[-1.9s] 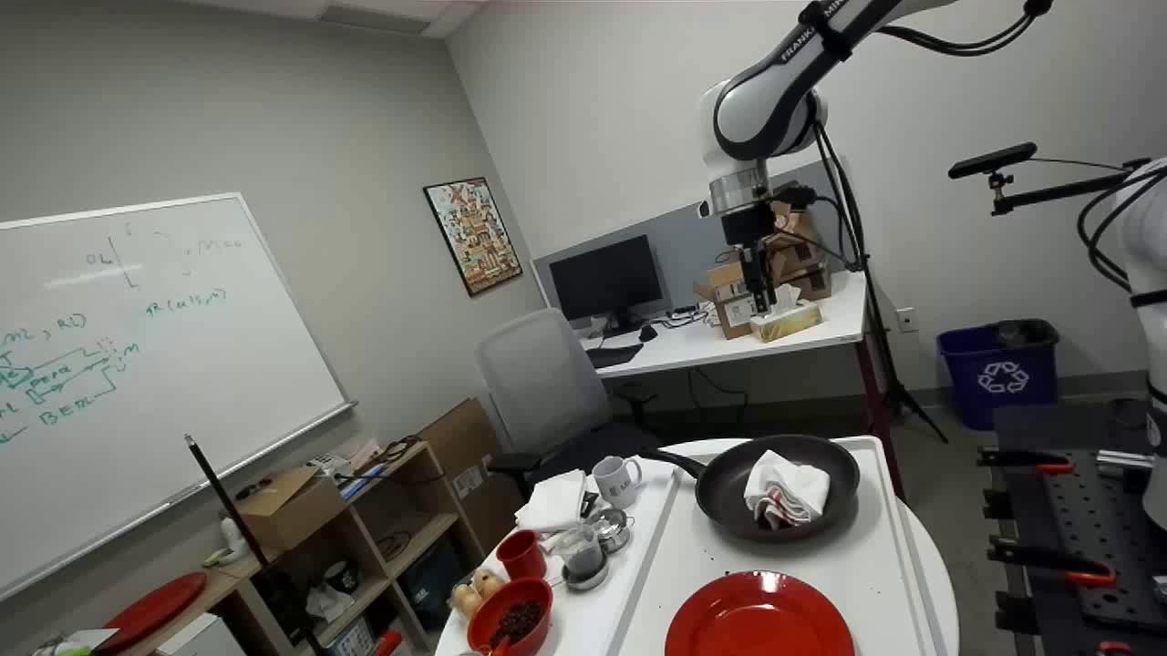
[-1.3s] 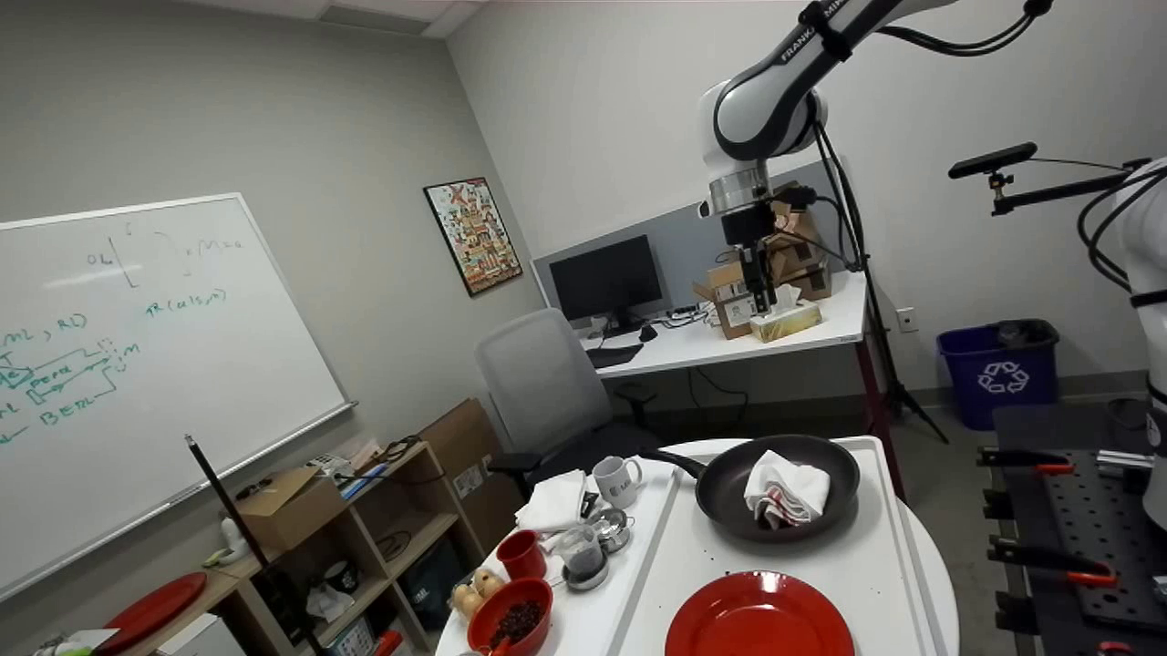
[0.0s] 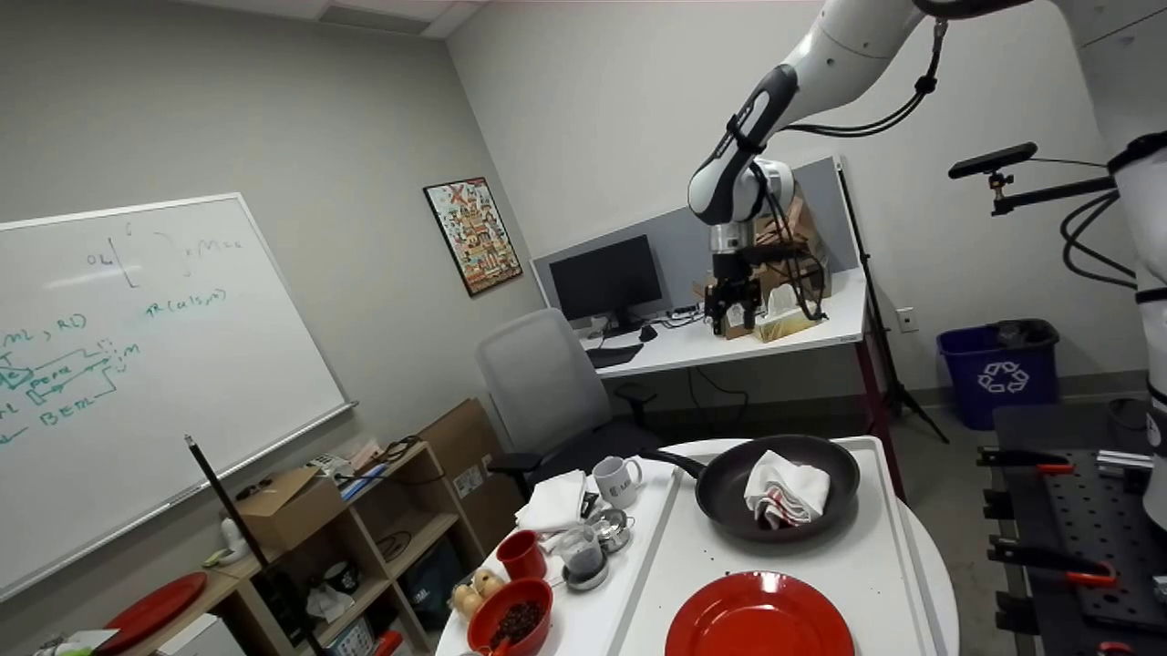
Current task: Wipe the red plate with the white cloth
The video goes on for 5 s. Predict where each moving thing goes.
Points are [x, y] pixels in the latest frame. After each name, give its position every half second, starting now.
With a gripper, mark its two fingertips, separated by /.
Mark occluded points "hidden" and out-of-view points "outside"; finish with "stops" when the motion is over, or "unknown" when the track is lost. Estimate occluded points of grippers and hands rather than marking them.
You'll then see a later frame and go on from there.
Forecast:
gripper: [749, 328]/[722, 337] [752, 364]/[722, 375] [761, 409]/[731, 425] [776, 432]/[752, 456] [777, 434]/[754, 459] [777, 434]/[754, 459] [778, 437]/[755, 460] [771, 445]/[743, 467] [783, 453]/[751, 473] [787, 465]/[754, 485] [787, 472]/[751, 491]

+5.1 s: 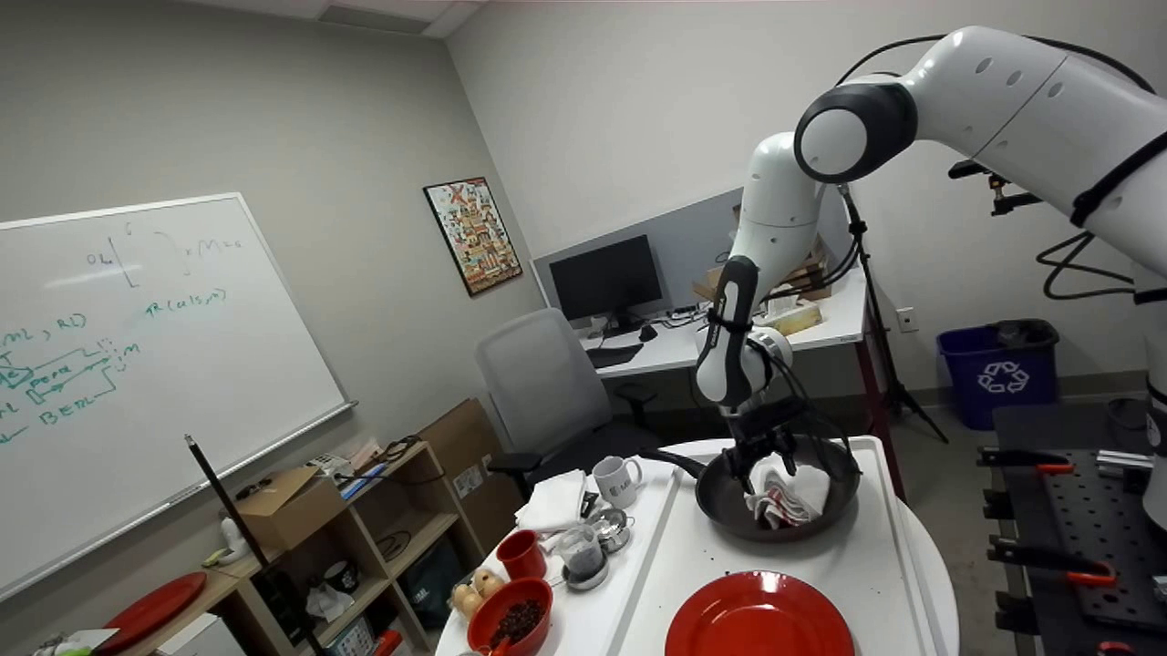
white cloth with red stripes: [786, 490] [785, 490] [784, 490] [777, 476] [759, 447] [755, 458] [763, 499] [774, 529] [778, 540] stops
gripper: [790, 474]/[753, 493] [798, 485]/[767, 501] [786, 494]/[776, 499] [773, 472]/[767, 475] [761, 437]/[756, 442] [744, 456]/[742, 462] [753, 501]/[755, 508] [781, 528]/[787, 535] [788, 535]/[795, 542] [788, 535]/[795, 541] [778, 539]/[785, 545]

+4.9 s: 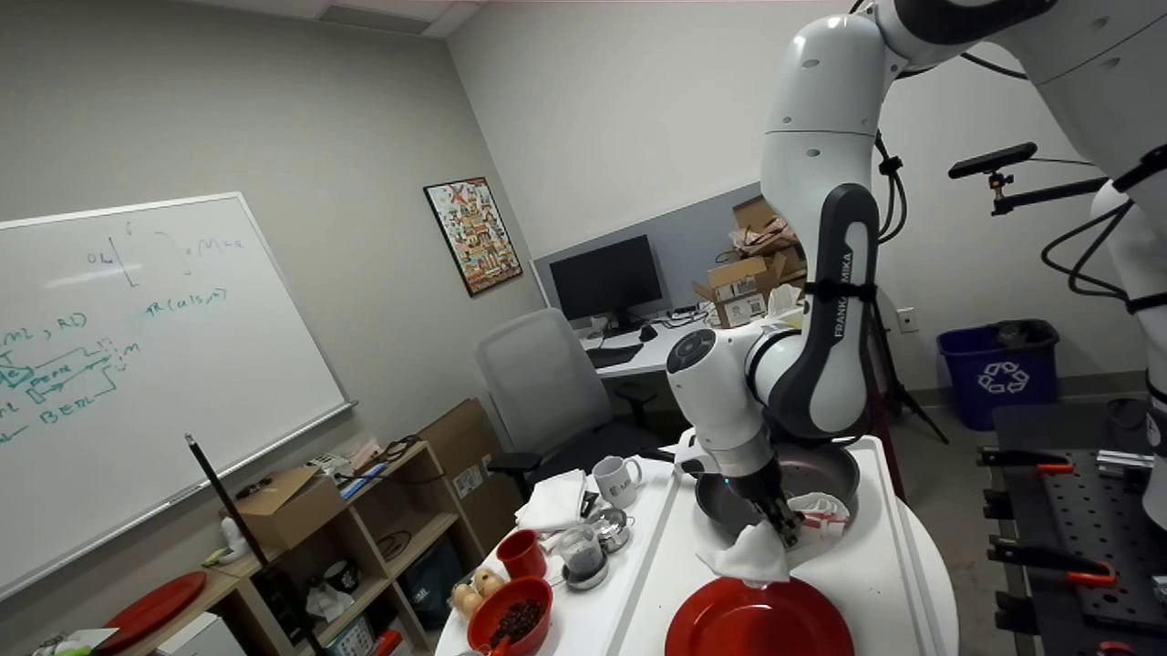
white cloth with red stripes: [771, 541] [781, 574] [792, 605] [806, 619] [812, 627] [803, 628] [793, 628] [779, 627] [742, 618] [706, 609] [698, 615]
gripper: [779, 536]/[787, 542] [781, 567]/[789, 572] [794, 600]/[803, 604] [804, 624]/[813, 626] [811, 639]/[821, 638] [800, 642]/[809, 641] [802, 645]/[811, 644] [785, 652]/[795, 653] [755, 647]/[764, 648] [713, 608]/[720, 610] [708, 609]/[716, 611]

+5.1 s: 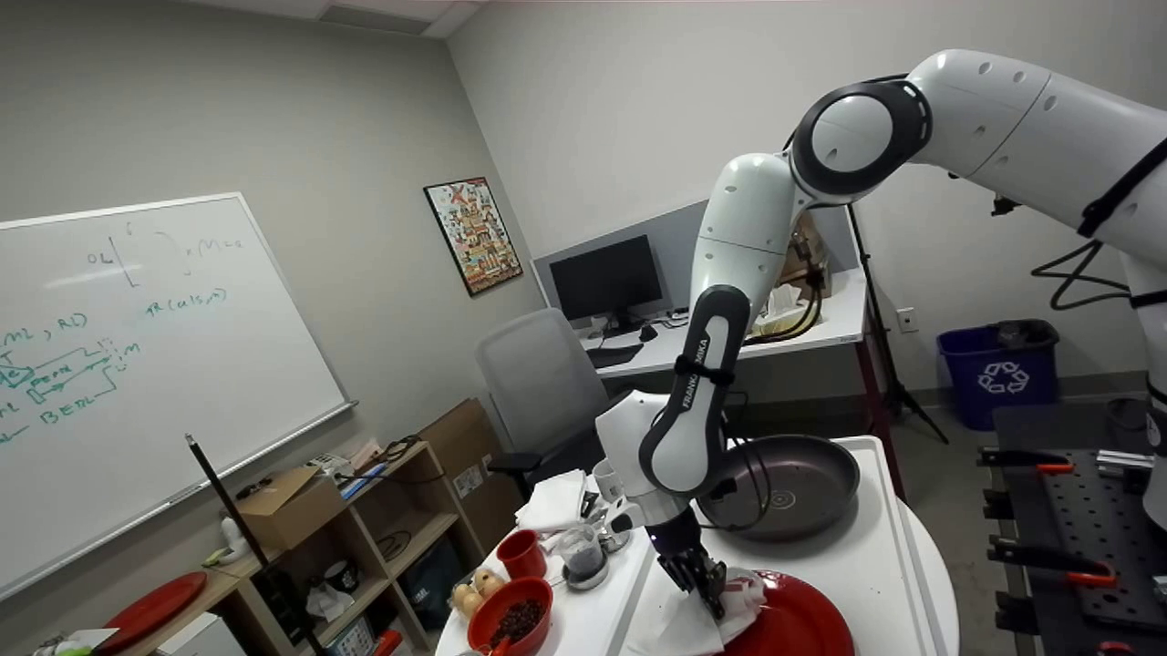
white cloth with red stripes: [698, 616] [726, 638] [733, 638] [755, 648] [788, 654] [797, 651] [769, 644] [746, 630] [734, 610] [748, 605] [776, 627]
red plate: [759, 634] [759, 634] [759, 634] [761, 634] [784, 634] [796, 631] [782, 626] [775, 622] [775, 621] [778, 621] [794, 632]
gripper: [710, 613]/[717, 616] [728, 649]/[736, 651] [734, 654]/outside outside outside outside outside [746, 638]/[755, 640] [742, 611]/[749, 615] [755, 600]/[762, 605] [783, 634]/[791, 640]

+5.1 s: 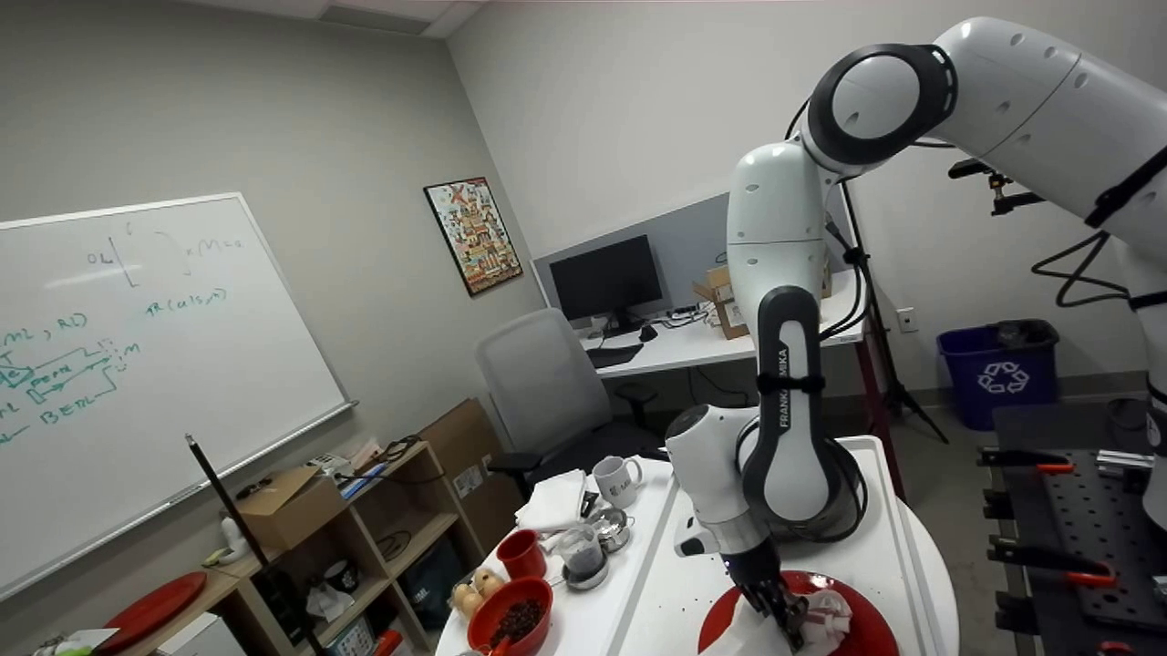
white cloth with red stripes: [780, 630] [819, 646] [857, 654] [818, 647] [780, 639] [748, 616] [764, 618] [771, 631] [786, 645] [803, 652] [831, 654]
red plate: [797, 634] [802, 634] [821, 636] stops
gripper: [786, 640]/[794, 645] outside outside outside outside [751, 610]/[761, 615] [768, 614]/[777, 620] [775, 642]/[784, 648] outside outside outside

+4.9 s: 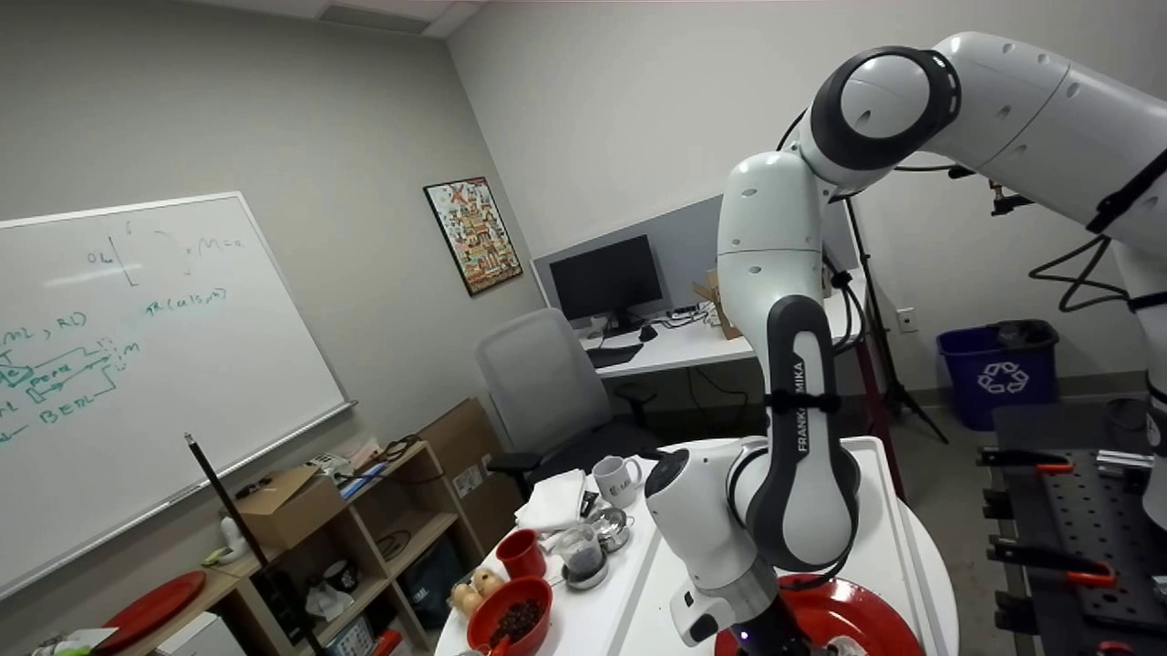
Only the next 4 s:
white cloth with red stripes: [831, 654] hidden hidden [681, 638] [647, 563] [661, 543] [677, 548] [695, 596] [695, 597]
gripper: outside outside outside [671, 642]/[681, 648] [654, 561]/[660, 568] [667, 541]/[672, 548] [679, 538]/[682, 545] [683, 532]/[691, 554] [679, 523]/[693, 565]

